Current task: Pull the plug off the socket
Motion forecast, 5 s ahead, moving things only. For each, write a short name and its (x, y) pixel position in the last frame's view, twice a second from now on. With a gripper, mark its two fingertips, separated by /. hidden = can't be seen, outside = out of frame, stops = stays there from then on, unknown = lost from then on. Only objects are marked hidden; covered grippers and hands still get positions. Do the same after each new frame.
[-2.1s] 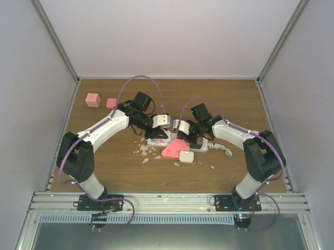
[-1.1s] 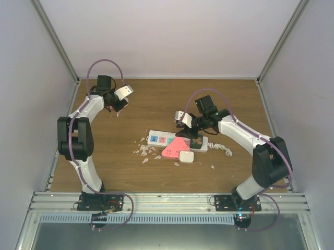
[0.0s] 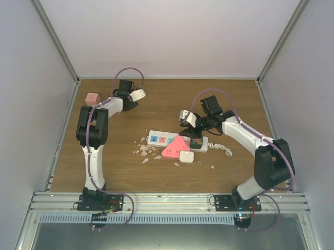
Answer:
white square plug adapter: (186, 157) (186, 157) (186, 157) (186, 157) (186, 157) (186, 157) (186, 157) (186, 156) (186, 153) (187, 149) (187, 145)
robot's left gripper: (128, 94)/(133, 103) (135, 95)/(143, 108) (148, 100)/(153, 115) (168, 126)/(169, 140) (173, 133)/(175, 146) (173, 134)/(176, 146) (175, 135)/(177, 146) (176, 135)/(177, 145) (177, 134)/(179, 143) (179, 134)/(180, 143) (179, 132)/(180, 142)
robot's right gripper: (180, 134)/(181, 126) (182, 132)/(183, 123) (186, 143)/(187, 128) (189, 163)/(189, 142) (187, 169)/(185, 149) (186, 165)/(186, 147) (186, 160)/(186, 149) (186, 154)/(187, 147) (186, 153)/(186, 150) stops

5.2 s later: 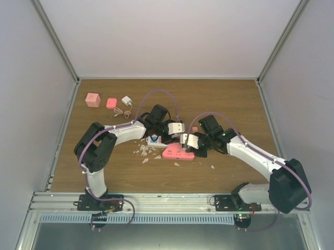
white square plug adapter: (187, 144) (184, 138) (185, 131) (183, 128) (181, 128) (181, 129) (182, 129) (182, 128) (178, 127) stops
robot's left gripper: (180, 132)/(180, 142) (179, 130)/(180, 141) (170, 129)/(172, 141) (169, 123)/(169, 135) (174, 128)/(173, 138) (178, 133)/(178, 140) (180, 131)/(180, 136) (177, 129)/(177, 132) (174, 130)/(174, 132) (172, 125)/(171, 137) (168, 125)/(168, 137)
robot's right gripper: (186, 150)/(186, 147) (184, 142)/(184, 139) (184, 134)/(184, 131) (183, 129)/(183, 126) (182, 130)/(181, 128) (181, 131)/(181, 128) (181, 132)/(181, 129) (184, 134)/(183, 126) (183, 130)/(183, 127) stops

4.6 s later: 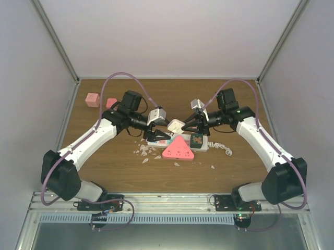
white square plug adapter: (176, 127) (176, 128) (177, 126) (177, 123) (176, 123) (176, 126) (177, 127) (176, 127) (174, 126) (162, 119) (142, 107)
robot's left gripper: (171, 125)/(170, 137) (170, 125)/(169, 137) (172, 122)/(173, 132) (172, 119)/(174, 130) (177, 118)/(179, 131) (178, 120)/(176, 136) (177, 120)/(177, 130) (175, 119)/(175, 125) (174, 122)/(174, 125) (158, 114)/(158, 116) (142, 105)/(143, 107)
robot's right gripper: (182, 128)/(182, 125) (182, 130)/(182, 127) (183, 128)/(182, 125) (183, 125)/(183, 122) (182, 125)/(181, 123) (182, 128)/(181, 125) (182, 130)/(181, 128) (181, 128)/(180, 126) (180, 127)/(179, 125) (180, 129)/(181, 115) (184, 135)/(189, 119)

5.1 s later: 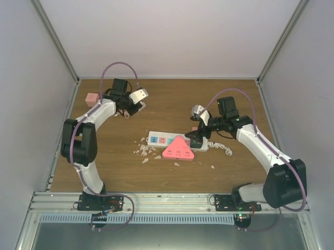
robot's left gripper: (140, 104)/(142, 106) (143, 100)/(144, 103) (142, 99)/(144, 107) (148, 103)/(152, 116) (159, 118)/(162, 131) (159, 138)/(162, 143) (159, 147)/(162, 149) (161, 151)/(165, 152) (165, 155)/(167, 156) stops
robot's right gripper: (186, 135)/(191, 119) (189, 137)/(195, 121) (195, 138)/(203, 122) (197, 140)/(204, 124) (197, 143)/(202, 127) (197, 146)/(199, 131) (192, 147)/(192, 132) (192, 144)/(193, 134) stops

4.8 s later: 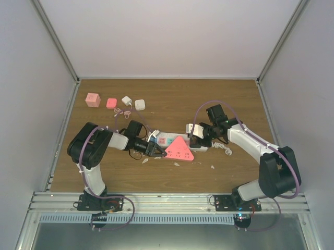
pink triangular socket adapter: (178, 149) (178, 149) (179, 149) (178, 150) (179, 152) (172, 145) (144, 127) (111, 120) (103, 122) (101, 124) (100, 125)
robot's left gripper: (165, 155)/(166, 155) (165, 155)/(166, 154) (167, 155)/(169, 154) (169, 154)/(170, 154) (169, 152)/(169, 153) (164, 143)/(164, 145) (130, 123)/(132, 124) (99, 126)/(101, 126) (93, 127)/(95, 125) (83, 129)/(93, 127) (93, 112)/(107, 119)

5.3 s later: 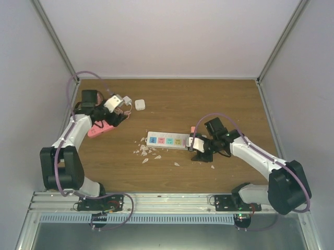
white power strip: (177, 141) (177, 141) (177, 143) (179, 146) (183, 146) (183, 146) (181, 148) (177, 154) (176, 156) stops
dark green cube adapter: (195, 141) (195, 141) (195, 136) (193, 130) (192, 126) (191, 127) (189, 128) (183, 133) (182, 134) stops
small salmon pink plug: (194, 130) (194, 130) (190, 127) (185, 125) (182, 125) (181, 126) (179, 127) (173, 134) (171, 135) (170, 136) (169, 136)
robot's left gripper: (117, 107)/(126, 117) (149, 120)/(153, 127) (151, 130)/(153, 136) (163, 153)/(163, 161) (169, 156)/(166, 168) (159, 126)/(162, 144) (157, 123)/(160, 140) (161, 132)/(162, 146) (168, 130)/(169, 139) (168, 133)/(168, 137) (165, 132)/(165, 137)
robot's right gripper: (192, 160)/(192, 150) (195, 159)/(196, 151) (200, 151)/(202, 145) (196, 143)/(198, 135) (197, 136)/(202, 118) (192, 134)/(196, 119) (189, 131)/(191, 122) (182, 137)/(183, 127) (181, 139)/(182, 129) stops

